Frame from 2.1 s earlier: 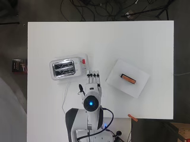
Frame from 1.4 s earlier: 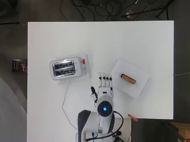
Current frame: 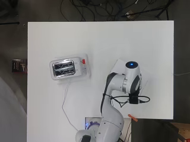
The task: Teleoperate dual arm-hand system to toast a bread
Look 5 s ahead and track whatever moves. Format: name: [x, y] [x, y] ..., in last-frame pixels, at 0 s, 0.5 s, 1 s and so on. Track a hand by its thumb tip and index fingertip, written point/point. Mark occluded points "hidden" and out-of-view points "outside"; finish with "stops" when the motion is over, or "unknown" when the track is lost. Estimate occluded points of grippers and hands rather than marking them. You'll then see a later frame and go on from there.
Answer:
slice of bread: hidden hidden [108, 66] [88, 66] [68, 66] [53, 66] [55, 63] [57, 61] hidden hidden [60, 64]
five-fingered robot hand: [124, 84]/[128, 72] [126, 81]/[128, 76] [107, 68]/[110, 62] [88, 69]/[89, 63] [69, 69]/[68, 63] [54, 69]/[51, 62] [56, 67]/[54, 58] [57, 66]/[56, 55] [56, 67]/[57, 56] [56, 67]/[58, 56] [59, 64]/[61, 55]

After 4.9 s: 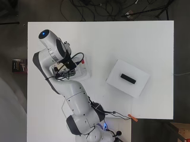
slice of bread: [60, 64] hidden hidden hidden [61, 65] [59, 62] [58, 60] [56, 59] [55, 58] [57, 64] [57, 67]
five-fingered robot hand: [59, 63]/[61, 55] [59, 66]/[60, 56] [59, 66]/[61, 56] [60, 65]/[61, 57] [60, 64]/[62, 57] [57, 66]/[58, 56] [55, 66]/[55, 56] [55, 64]/[54, 56] [54, 62]/[54, 54] [56, 66]/[54, 60] [57, 70]/[54, 63]

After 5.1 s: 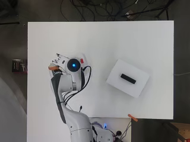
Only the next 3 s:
slice of bread: [57, 67] [61, 70] [60, 68] [61, 68] stops
five-fingered robot hand: [56, 70]/[53, 63] [61, 72]/[57, 66] [61, 71]/[56, 65] [62, 65]/[65, 53] [67, 62]/[74, 48] [76, 64]/[81, 51] [84, 66]/[88, 55]

